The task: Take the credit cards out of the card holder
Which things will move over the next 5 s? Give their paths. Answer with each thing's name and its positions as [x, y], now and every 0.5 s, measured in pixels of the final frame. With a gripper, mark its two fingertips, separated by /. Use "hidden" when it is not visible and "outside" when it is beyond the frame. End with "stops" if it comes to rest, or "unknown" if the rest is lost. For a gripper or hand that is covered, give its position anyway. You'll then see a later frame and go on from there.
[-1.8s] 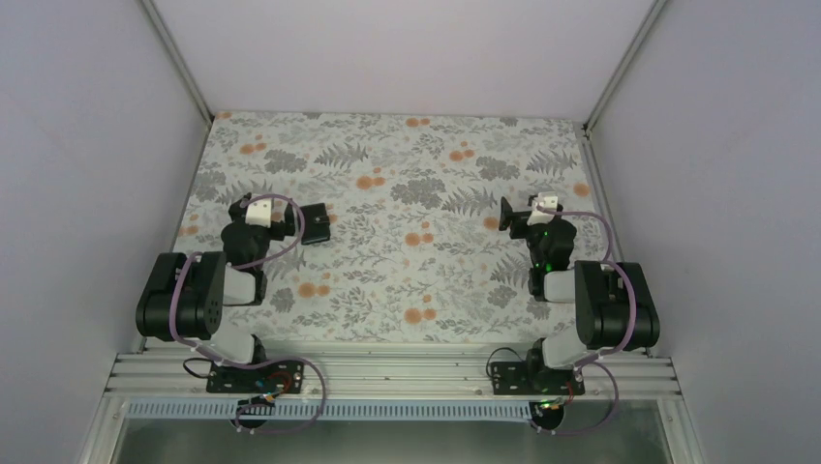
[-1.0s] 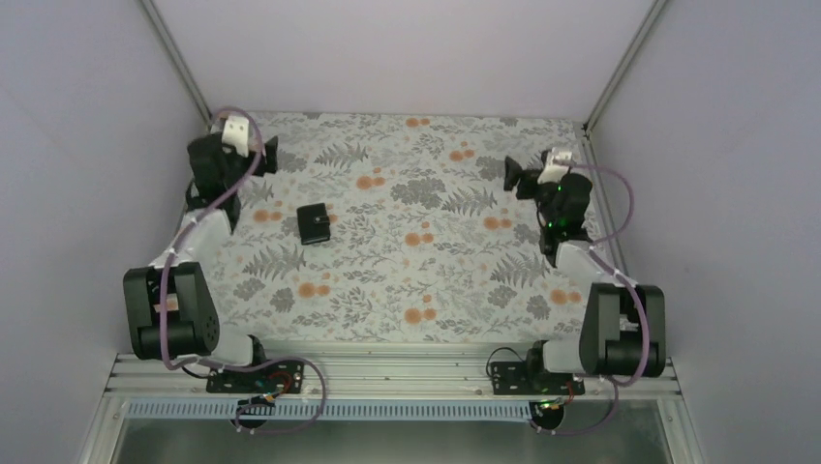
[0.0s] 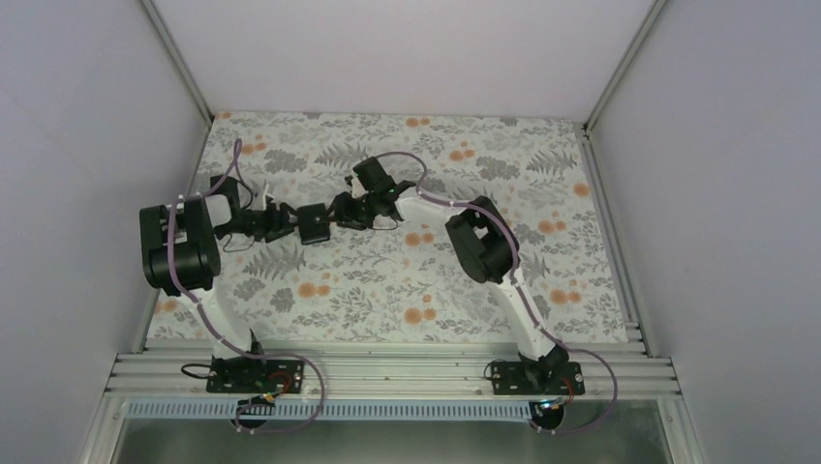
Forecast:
black card holder: [313, 223] [312, 221] [326, 204] [354, 185] [370, 181] [369, 194] [360, 198] [344, 182] [333, 170] stops
robot's left gripper: [295, 229]/[307, 220] [301, 229]/[306, 224] [307, 213]/[307, 213] [339, 166]/[340, 166] [352, 184]/[353, 185] [350, 184]/[356, 203] [360, 201]/[360, 203] [339, 165]/[342, 167] [329, 159]/[333, 161] stops
robot's right gripper: [324, 217]/[337, 222] [319, 221]/[324, 224] [324, 215]/[344, 223] [376, 169]/[391, 149] [380, 174]/[388, 148] [382, 184]/[382, 181] [372, 202]/[372, 197] [367, 160]/[381, 155] [335, 172]/[347, 168] [345, 162]/[346, 162] [433, 163]/[447, 161]

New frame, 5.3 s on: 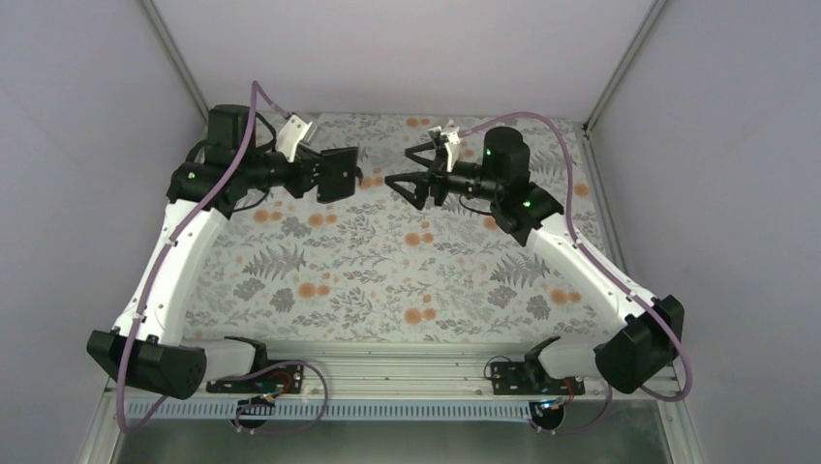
black card holder: [337, 174] [351, 194] [351, 202] [352, 206] [353, 209] [355, 201] [363, 169] [359, 159] stops
robot's left gripper: [334, 163]/[337, 166] [346, 183]/[346, 188] [347, 189]/[347, 193] [347, 193]/[347, 197] [347, 196]/[347, 201] [348, 196]/[347, 200] [334, 152]/[351, 188] [328, 143]/[357, 171] [330, 143]/[359, 172] [324, 137]/[355, 166] [316, 140]/[344, 167]
robot's right gripper: [387, 179]/[406, 153] [385, 200]/[388, 170] [363, 199]/[363, 177] [385, 199]/[385, 175] [371, 202]/[371, 180] [358, 212]/[357, 201] [361, 176]/[363, 173] [356, 158]/[361, 157] [358, 157]/[363, 157] [351, 151]/[355, 151] [367, 154]/[370, 153]

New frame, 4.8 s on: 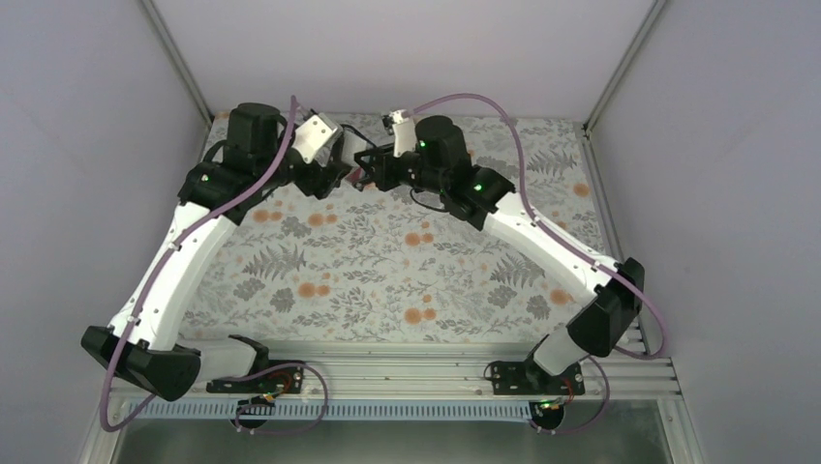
black card holder: [355, 155] [360, 161] [365, 167] [370, 170] [375, 158] [380, 147] [395, 155] [385, 157] [364, 157] stops
red credit card: hidden hidden hidden hidden hidden [396, 155] hidden hidden [382, 166] [378, 169] [371, 165]
robot's left gripper: [321, 140]/[349, 167] [322, 147]/[343, 169] [349, 175]/[349, 175] [351, 179]/[352, 179] [352, 182]/[352, 182] [325, 147]/[352, 176] [329, 151]/[349, 172] [341, 162]/[362, 185] [334, 155]/[361, 181] [341, 151]/[370, 179] [326, 142]/[356, 165]
robot's right gripper: [357, 155]/[361, 154] [366, 159]/[369, 157] [377, 193]/[383, 177] [390, 187]/[396, 169] [390, 178]/[395, 162] [390, 154]/[393, 152] [440, 162]/[444, 162] [399, 160]/[403, 160] [383, 159]/[387, 158] [375, 161]/[378, 160] [374, 160]/[377, 159]

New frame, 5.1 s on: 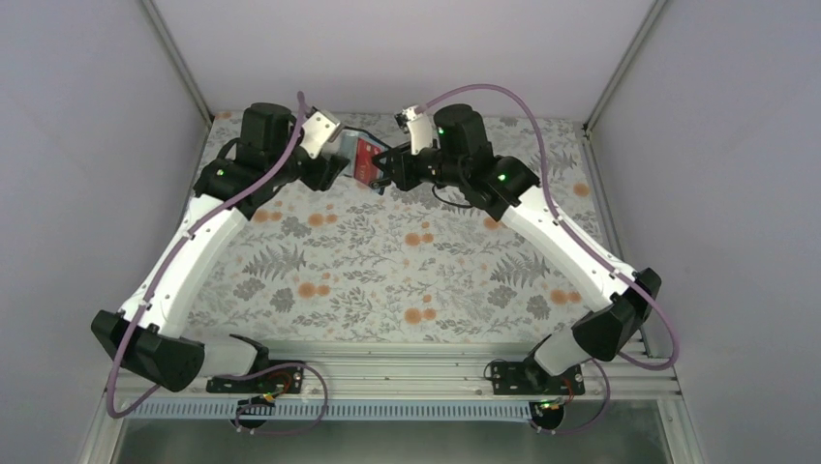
black card holder: [359, 158] [368, 155] [376, 152] [373, 152] [367, 157] [366, 164] [367, 163] [363, 164] [360, 165] [362, 166] [367, 168]
red credit card: [368, 164] [381, 162] [393, 160] [386, 159] [377, 162] [375, 170] [378, 171] [373, 174] [369, 177] [371, 177] [376, 178]
robot's left gripper: [323, 141]/[347, 159] [311, 139]/[336, 159] [296, 113]/[324, 137] [379, 167]/[386, 182] [362, 156]/[369, 166] [362, 162]/[368, 173] [367, 163]/[367, 164] [359, 168]/[359, 168] [354, 168]/[354, 168] stops
robot's right gripper: [374, 159]/[377, 158] [375, 164]/[378, 162] [399, 156]/[402, 155] [391, 156]/[395, 155] [383, 158]/[386, 156] [381, 169]/[383, 166] [385, 167]/[387, 164] [382, 181]/[385, 173] [382, 183]/[384, 177] [385, 181]/[386, 178] [389, 182]/[390, 179]

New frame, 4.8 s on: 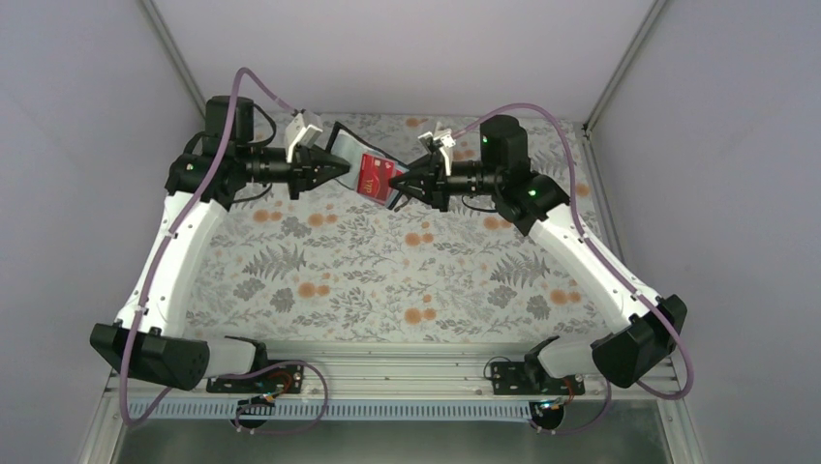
black card holder: [367, 167] [367, 169] [367, 174] [365, 176] [366, 180] [384, 169] [402, 158] [407, 162] [400, 172] [378, 190] [365, 196]
red credit card: [376, 177] [377, 180] [377, 185] [375, 188] [367, 188] [345, 178] [333, 185] [341, 224] [344, 238] stops
robot's left gripper: [348, 166]/[348, 166] [362, 172]/[363, 181] [363, 180]/[363, 181] [360, 181]/[360, 181] [355, 184]/[355, 184] [341, 176]/[341, 176] [315, 185]/[315, 185] [336, 224]/[336, 224] [322, 222]/[338, 222] [324, 166]/[335, 198] [346, 188]/[350, 207]
robot's right gripper: [389, 182]/[391, 178] [389, 184]/[390, 180] [391, 190]/[391, 185] [392, 192]/[393, 184] [393, 194]/[393, 190] [404, 187]/[405, 185] [432, 165]/[433, 163] [430, 173]/[432, 172] [428, 179]/[430, 178] [405, 193]/[406, 191] [386, 213]/[387, 211]

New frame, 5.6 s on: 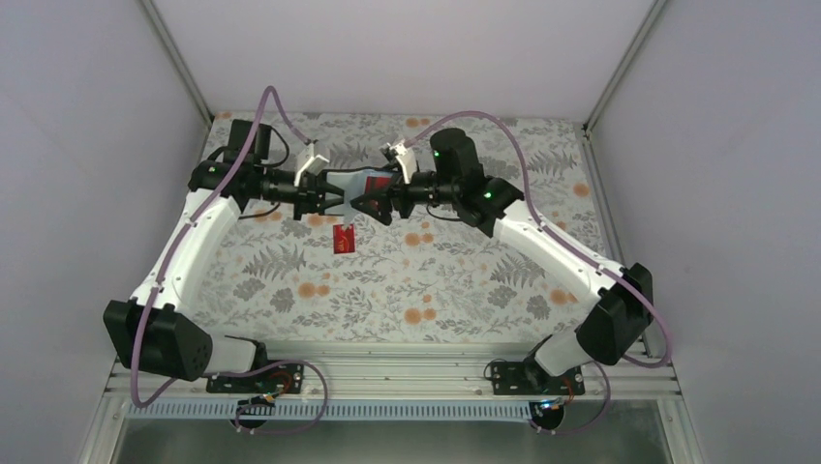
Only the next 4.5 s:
black card holder: [358, 194] [354, 190] [350, 189] [352, 181] [356, 171] [357, 164] [360, 157] [355, 155] [363, 160] [361, 174]
robot's left gripper: [352, 195]/[352, 196] [342, 187]/[342, 188] [341, 184]/[341, 192] [341, 170]/[347, 204] [348, 160]/[371, 190] [328, 143]/[359, 171] [327, 151]/[344, 167] [326, 149]/[344, 175] [291, 134]/[315, 160] [330, 156]/[346, 181]
robot's right gripper: [352, 203]/[370, 178] [345, 197]/[366, 175] [350, 196]/[352, 194] [355, 180]/[357, 178] [359, 173]/[362, 172] [353, 173]/[356, 173] [354, 162]/[357, 162] [357, 162]/[360, 160] [384, 165]/[388, 164] [360, 188]/[362, 187]

